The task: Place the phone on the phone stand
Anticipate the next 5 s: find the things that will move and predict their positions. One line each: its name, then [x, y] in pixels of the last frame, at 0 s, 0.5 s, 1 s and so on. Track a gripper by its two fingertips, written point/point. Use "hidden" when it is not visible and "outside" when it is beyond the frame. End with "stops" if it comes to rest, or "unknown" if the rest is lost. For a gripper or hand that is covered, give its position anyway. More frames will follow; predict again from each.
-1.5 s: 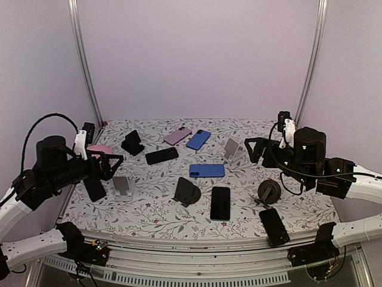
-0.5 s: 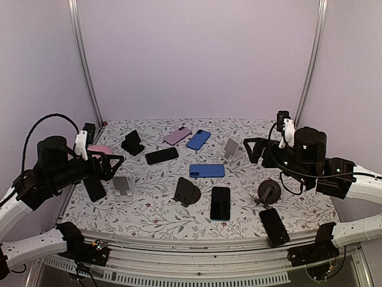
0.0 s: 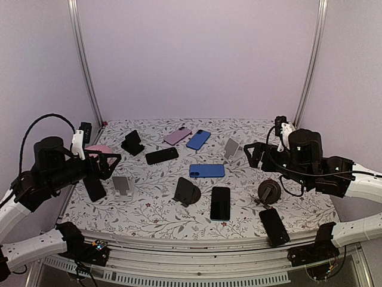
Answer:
dark phone stand with round base: [269, 193] [268, 193] [268, 193] [264, 190] [264, 190] [264, 190] [264, 190] [263, 190] [263, 189] [260, 183] [259, 181]
robot's right gripper: [245, 147]/[267, 151] [249, 188]/[270, 192] [258, 182]/[277, 191] [255, 177]/[271, 187] [260, 161]/[276, 171] [259, 172]/[279, 179] [259, 187]/[282, 191] [253, 184]/[277, 186] [257, 181]/[276, 184] [255, 173]/[271, 174] [248, 169]/[270, 170]

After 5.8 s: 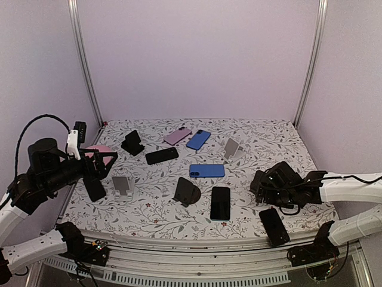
black phone: [274, 226] [274, 226] [267, 229] [263, 230] [263, 230] [263, 230] [251, 226] [238, 221] stops
robot's right gripper: [257, 194]/[279, 199] [258, 204]/[279, 211] [234, 209]/[257, 213] [250, 212]/[272, 220] [263, 216]/[285, 228] [262, 221]/[283, 234] [238, 202]/[259, 216] [235, 206]/[257, 220] [222, 208]/[241, 224] [218, 210]/[238, 227] [225, 219]/[245, 235]

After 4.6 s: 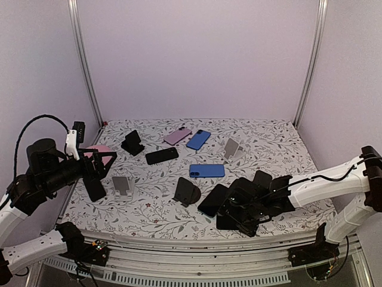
black phone: [237, 221] [237, 220] [234, 213] [232, 209] [232, 209] [233, 209] [233, 207] [233, 204] [231, 198] [224, 182] [215, 170]
robot's left gripper: [100, 152]/[117, 155] [100, 152]/[117, 155] [100, 152]/[117, 155] [100, 152]/[117, 155] [100, 152]/[118, 155] [108, 156]/[124, 159] [134, 171]/[148, 175] [150, 177]/[166, 181] [159, 175]/[175, 178] [171, 178]/[186, 182] [190, 176]/[202, 178]
robot's right gripper: [219, 214]/[239, 230] [226, 217]/[246, 234] [229, 194]/[248, 209] [228, 195]/[250, 205] [222, 206]/[247, 211] [224, 206]/[246, 209] [223, 203]/[241, 204] [225, 200]/[243, 200] [223, 193]/[241, 193] [216, 176]/[234, 178] [207, 163]/[225, 166]

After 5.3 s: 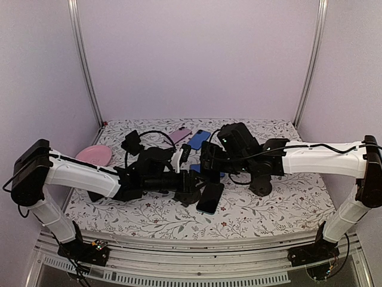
black phone: [210, 163] [211, 160] [204, 156] [197, 152] [193, 158] [207, 171] [213, 171] [216, 172] [217, 171] [223, 167] [232, 159]
robot's left gripper: [200, 180]/[209, 181] [208, 177]/[208, 177] [202, 173]/[203, 173] [187, 170]/[188, 171] [177, 172]/[178, 173] [189, 180]/[190, 181] [194, 177]/[195, 178] [197, 178]/[197, 179] [199, 178]/[199, 179] [195, 173]/[201, 182] [184, 166]/[197, 183]
robot's right gripper: [202, 157]/[220, 162] [204, 155]/[221, 159] [205, 145]/[228, 153] [216, 146]/[236, 156] [225, 148]/[238, 159] [222, 154]/[232, 165] [224, 170]/[232, 180] [224, 168]/[229, 177] [227, 167]/[230, 172] [230, 167]/[231, 169] [244, 152]/[246, 153]

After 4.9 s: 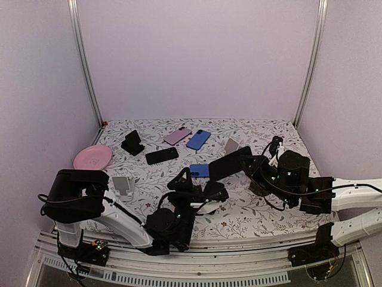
black phone: [230, 163] [238, 148] [236, 157] [256, 162] [258, 167] [261, 171] [260, 174] [260, 176] [261, 176] stops
robot's left gripper: [187, 168]/[199, 185] [171, 151]/[190, 169] [166, 136]/[191, 155] [136, 139]/[157, 151] [129, 145]/[148, 156] [131, 150]/[150, 161] stops
robot's right gripper: [241, 158]/[242, 159] [247, 140]/[249, 141] [244, 149]/[246, 149] [261, 156]/[263, 155] [262, 163]/[264, 161] [263, 164]/[265, 162] [263, 167]/[265, 166] [262, 168]/[264, 166] [262, 169]/[264, 167] [263, 166]/[268, 162] [266, 152]/[277, 148]

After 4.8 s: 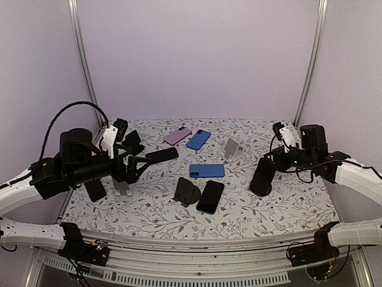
black phone: [263, 176] [263, 176] [263, 176] [263, 176] [263, 176] [263, 176] [263, 176] [263, 176] [267, 176] [274, 177] [280, 177]
dark phone stand with round base: [261, 184] [261, 184] [261, 184] [261, 184] hidden hidden [261, 184] [261, 184] [265, 184] [272, 184] [279, 184]
robot's left gripper: [132, 150]/[150, 161] [132, 149]/[150, 160] [127, 147]/[145, 157] [118, 148]/[136, 156] [110, 155]/[128, 163] stops
robot's right gripper: [265, 156]/[273, 152] [266, 143]/[285, 139] [269, 142]/[288, 145] [251, 167]/[271, 168] [224, 185]/[246, 188] [211, 178]/[233, 185] [221, 182]/[241, 192] [226, 177]/[246, 189] [232, 178]/[251, 189] [240, 180]/[260, 191] [247, 184]/[267, 194]

